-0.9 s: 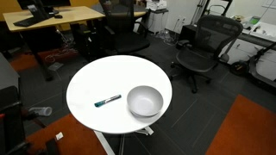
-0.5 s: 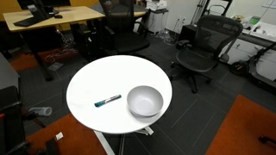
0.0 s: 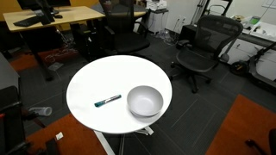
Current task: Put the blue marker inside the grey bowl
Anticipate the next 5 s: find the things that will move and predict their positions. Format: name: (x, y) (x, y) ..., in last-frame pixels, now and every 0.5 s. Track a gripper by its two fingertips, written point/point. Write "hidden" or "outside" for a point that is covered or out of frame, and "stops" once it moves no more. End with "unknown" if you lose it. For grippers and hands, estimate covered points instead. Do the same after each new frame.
blue marker: (108, 101) (108, 101) (108, 101) (108, 101) (108, 101) (108, 101) (108, 101) (108, 101) (108, 100) (112, 86) (128, 73)
gripper: (48, 23)/(52, 21) (71, 49)/(72, 41) (87, 77)/(84, 66) (97, 95)/(92, 83) (107, 100)/(101, 89) (111, 103)/(106, 91) (114, 105)/(108, 93) (114, 104)/(111, 98) (114, 101)/(113, 99) (117, 86)/(116, 84) (134, 74)/(132, 72)

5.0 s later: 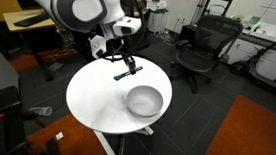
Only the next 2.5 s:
blue marker: (128, 73) (138, 74) (142, 85) (144, 95) (144, 103) (143, 104)
black electric scooter: (258, 67) (258, 67) (258, 67) (262, 77) (267, 100) (271, 128)
gripper: (134, 74)/(132, 72) (145, 75)/(143, 73) (148, 86)/(147, 84) (151, 94)/(150, 91) (154, 98)/(151, 91) (156, 99)/(151, 87)

